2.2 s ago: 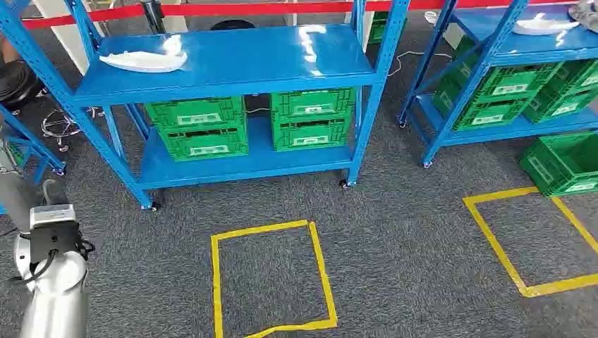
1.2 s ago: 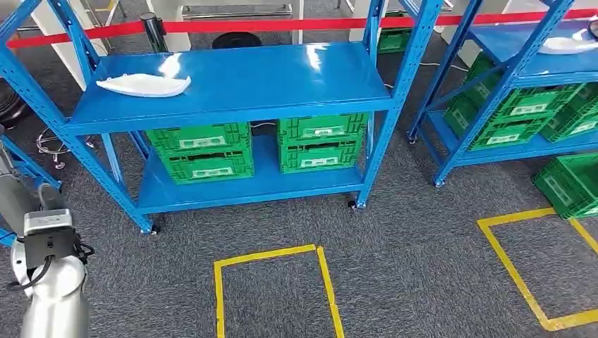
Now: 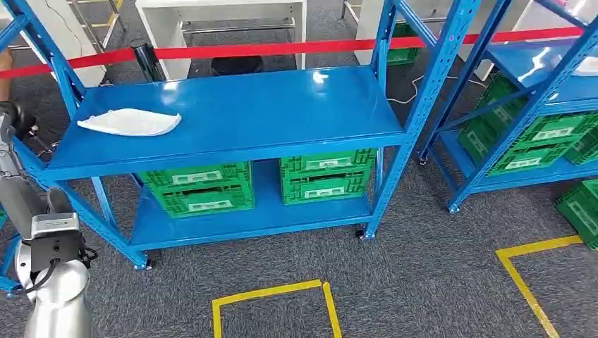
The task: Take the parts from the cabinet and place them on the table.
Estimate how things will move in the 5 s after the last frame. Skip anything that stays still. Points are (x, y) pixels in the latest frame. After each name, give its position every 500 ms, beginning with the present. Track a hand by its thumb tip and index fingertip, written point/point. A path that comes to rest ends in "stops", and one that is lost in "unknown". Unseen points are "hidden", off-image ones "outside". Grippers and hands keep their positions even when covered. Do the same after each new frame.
white curved plastic part: (131, 122) (113, 143) (104, 159) (100, 171) (106, 176) stops
left robot hand: (54, 190)/(7, 116) (69, 192)/(21, 115) (72, 192)/(25, 114) (76, 189)/(30, 112) (103, 174)/(64, 102) (178, 159)/(149, 99) (182, 169)/(162, 114) (185, 177)/(169, 125) (189, 186)/(175, 138) (196, 190)/(187, 143) (201, 186)/(195, 138)

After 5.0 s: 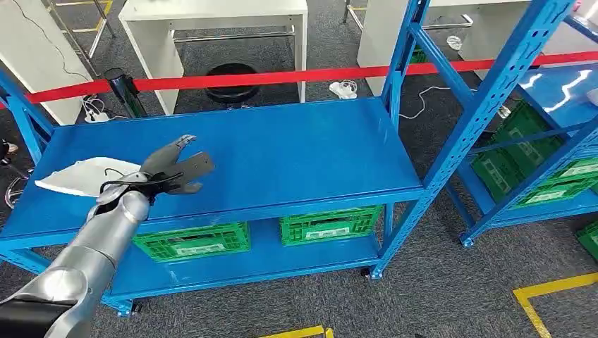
white curved plastic part: (101, 176) (101, 176) (101, 176) (101, 176) (101, 177) (99, 179) (92, 189) (99, 169) (124, 142) (128, 127) (112, 124)
left robot hand: (201, 186)/(195, 138) (201, 189)/(197, 141) (177, 198)/(169, 153) (158, 199)/(157, 162) (146, 196)/(145, 158) (139, 193)/(136, 154) (137, 189)/(137, 165) (144, 167)/(144, 149) (158, 146)/(149, 131) (154, 152)/(136, 136) (137, 168)/(114, 150)

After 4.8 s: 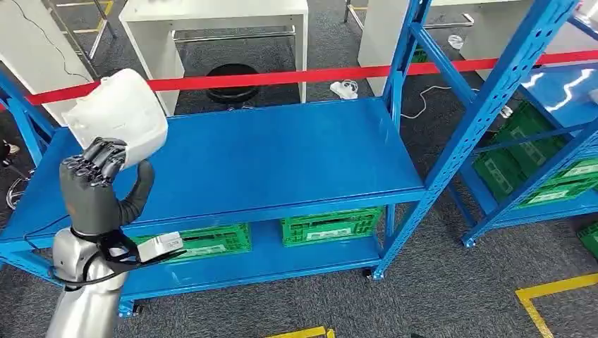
white curved plastic part: (119, 120) (108, 129) (103, 133) (100, 134) (102, 139) (100, 150) (98, 160) (96, 152) (95, 144) (90, 139) (75, 146)
left robot hand: (145, 162)/(122, 145) (132, 172)/(108, 154) (128, 175)/(104, 158) (128, 175)/(104, 159) (130, 179)/(107, 163) (129, 189)/(107, 175) (127, 199)/(107, 186) (126, 192)/(105, 178) (125, 184)/(103, 170) (122, 179)/(99, 165) (111, 182)/(87, 171)

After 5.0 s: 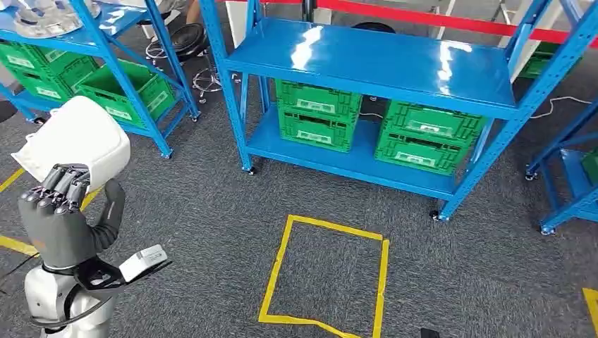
white curved plastic part: (75, 146) (70, 145) (67, 139) (45, 149) (26, 160) (36, 162) (50, 153) (52, 150) (44, 155) (48, 152) (26, 151)
left robot hand: (111, 182)/(87, 171) (101, 178)/(72, 168) (100, 177)/(71, 167) (76, 189)/(40, 181) (57, 201)/(16, 194) (66, 199)/(27, 191) (74, 188)/(36, 180) (77, 185)/(41, 178) (59, 190)/(16, 191) (67, 191)/(28, 187) (53, 197)/(7, 195)

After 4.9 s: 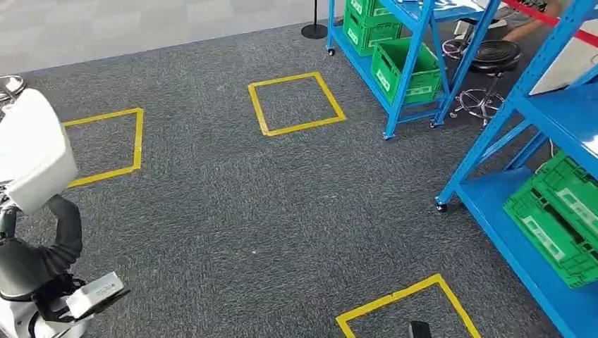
white curved plastic part: (27, 151) (22, 152) (39, 153) (39, 158) (38, 163) (37, 168) (44, 159) (50, 149) (56, 139) (58, 133) (63, 134)
left robot hand: (53, 197)/(7, 193) (50, 199)/(4, 200) (66, 197)/(23, 190) (65, 198)/(24, 192) (64, 199)/(24, 193) (63, 201)/(24, 194) (58, 184)/(18, 179) (53, 168)/(12, 163) (63, 163)/(24, 157) (67, 160)/(29, 153) (71, 156)/(34, 150)

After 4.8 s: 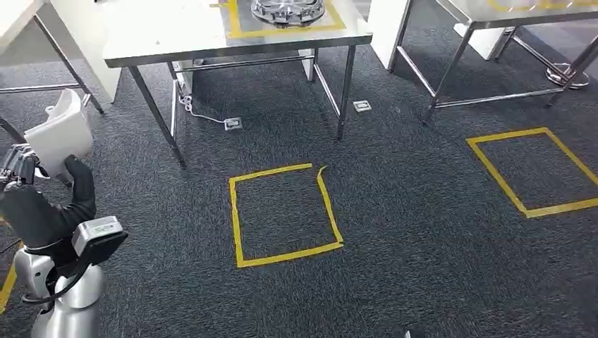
white curved plastic part: (61, 134) (66, 133) (69, 134) (68, 136) (70, 137) (74, 140) (75, 141) (69, 134) (52, 122) (38, 114) (32, 116)
left robot hand: (69, 158)/(32, 151) (74, 154)/(37, 147) (77, 153)/(40, 147) (76, 155)/(39, 148) (78, 157)/(42, 149) (81, 159)/(47, 151) (82, 160)/(47, 151) (78, 153)/(42, 145) (62, 144)/(24, 137) (50, 140)/(10, 135) (43, 143)/(4, 138)

